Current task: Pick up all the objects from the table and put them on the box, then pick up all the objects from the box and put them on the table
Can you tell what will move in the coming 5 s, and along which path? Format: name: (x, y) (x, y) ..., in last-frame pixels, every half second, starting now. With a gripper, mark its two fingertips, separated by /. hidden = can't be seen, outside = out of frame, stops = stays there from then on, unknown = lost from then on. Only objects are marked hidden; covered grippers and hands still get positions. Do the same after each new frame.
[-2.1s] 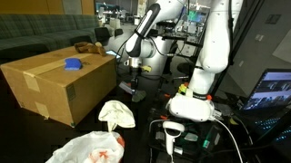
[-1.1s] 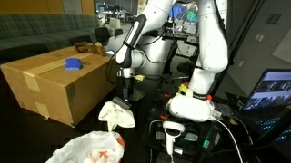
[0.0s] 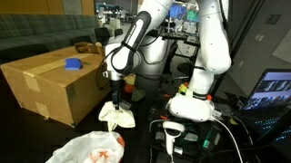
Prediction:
white cloth: (117, 115) (117, 115) (117, 116) (116, 110) (115, 104) (114, 100) (113, 92) (114, 80) (115, 62) (107, 45) (83, 40)
gray rectangular case: (122, 103) (122, 103) (122, 103) (121, 102) (119, 99) (117, 97) stops
gripper: (120, 102)/(118, 109) (116, 108)/(114, 119) (116, 111)/(116, 124) (116, 105)/(117, 116) (115, 103)/(116, 108) (113, 100)/(113, 102) (112, 87)/(112, 89) (114, 80)/(114, 82) (115, 56)/(115, 57) (107, 34)/(107, 35) (81, 32)/(80, 33)

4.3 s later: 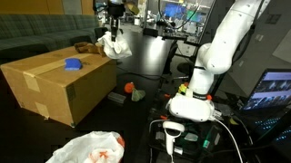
white cloth: (115, 46) (91, 42) (67, 37) (45, 36) (34, 41) (41, 49) (49, 55) (48, 58) stops
gripper: (113, 40)/(113, 41) (89, 31)/(88, 32) (65, 32)/(64, 33) (41, 23)/(39, 24) (30, 34)/(28, 35) (40, 40)/(37, 41) (50, 37)/(43, 41) (55, 32)/(42, 40) (64, 38)/(53, 47) (72, 51)/(62, 60) (83, 59)/(74, 66)

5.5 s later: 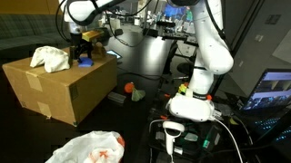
blue sponge: (85, 62) (89, 61) (90, 61) (88, 62) (84, 64) (80, 67) (78, 68) (78, 69) (80, 70) stops
gripper: (90, 58)/(81, 64) (94, 57)/(86, 63) (95, 57)/(85, 62) (95, 57)/(83, 61) (92, 60)/(77, 63) (87, 63)/(73, 66) (80, 65)/(74, 67) (79, 67)/(77, 67) (81, 68)/(79, 68) (86, 69)/(78, 71) (92, 70)/(75, 74)

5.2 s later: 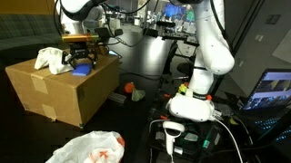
white cloth: (54, 60) (54, 60) (54, 60) (54, 60) (54, 60) (54, 60) (55, 60) (56, 59) (57, 59) (57, 59) (60, 59)
blue sponge: (82, 69) (82, 69) (82, 69) (82, 69) (81, 69) (84, 67) (85, 66) (86, 64) (86, 63) (89, 63) (104, 62)
gripper: (93, 69)/(76, 72) (93, 65)/(75, 68) (91, 65)/(73, 67) (89, 67)/(70, 70) (89, 67)/(71, 71) (91, 66)/(73, 69) (93, 66)/(76, 70) (94, 67)/(80, 70) (92, 68)/(87, 69) (93, 68)/(90, 68) (105, 66)/(103, 67)

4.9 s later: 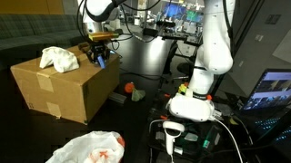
blue sponge: (101, 62) (120, 63) (117, 73) (112, 84) (107, 93) (105, 90) (109, 94) (116, 107) (118, 118) (119, 128) (118, 128)
gripper: (103, 66)/(101, 67) (119, 67)/(117, 68) (129, 78)/(128, 79) (118, 93)/(117, 95) (109, 98)/(108, 99) (107, 95)/(106, 96) (109, 98)/(109, 99) (118, 112)/(118, 113) (121, 121)/(121, 124) (123, 118)/(121, 129) (121, 102)/(118, 113)

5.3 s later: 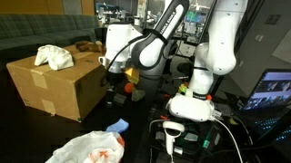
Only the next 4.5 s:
white plastic bag: (89, 150) (89, 150) (89, 150) (89, 150) (89, 151) (88, 151) (83, 149) (73, 144) (74, 136) (87, 114)
gripper: (114, 96)/(110, 106) (98, 99)/(94, 110) (94, 112)/(94, 125) (91, 125)/(93, 139) (89, 133)/(92, 147) (91, 138)/(94, 149) (90, 140)/(91, 143) (80, 130)/(80, 131) (83, 119)/(83, 120) (94, 101)/(94, 102)

